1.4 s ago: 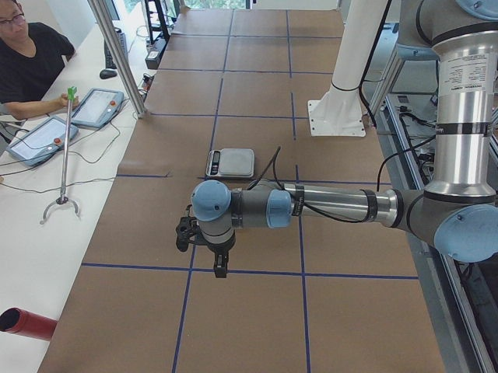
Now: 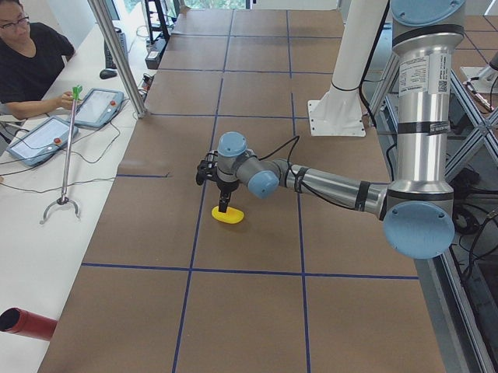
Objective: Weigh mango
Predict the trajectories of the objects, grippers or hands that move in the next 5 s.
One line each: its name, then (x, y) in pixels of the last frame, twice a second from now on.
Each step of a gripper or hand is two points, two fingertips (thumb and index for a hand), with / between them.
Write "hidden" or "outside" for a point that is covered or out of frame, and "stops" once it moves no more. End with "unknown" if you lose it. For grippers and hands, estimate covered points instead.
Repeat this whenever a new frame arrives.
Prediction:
yellow mango: (228, 214) (228, 214) (228, 212) (229, 207) (230, 187) (231, 167) (232, 150) (233, 154) stops
black robot gripper: (222, 212)/(225, 203) (223, 222)/(226, 210) (226, 222)/(228, 210) (228, 218)/(230, 205) (230, 197)/(231, 185) (231, 176)/(232, 166) (233, 157)/(233, 148) (234, 161)/(233, 152) (230, 155)/(231, 146) (217, 183)/(220, 173) (202, 217)/(208, 205)
human hand on the left: (72, 94)/(78, 99) (63, 78)/(67, 82) (43, 96)/(43, 103) (26, 115)/(22, 124) (26, 115)/(22, 124) (26, 115)/(22, 124) (26, 115)/(22, 125) (26, 116)/(20, 127) (24, 112)/(24, 121) outside outside

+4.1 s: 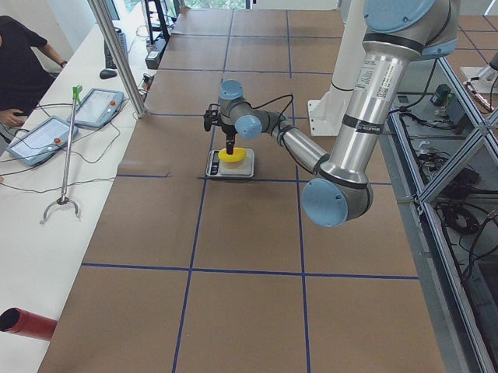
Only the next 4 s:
black robot gripper: (230, 154)/(230, 145) (214, 188)/(218, 178) (199, 222)/(206, 210) (195, 247)/(202, 234) (201, 260)/(206, 247) (208, 274)/(211, 260) stops

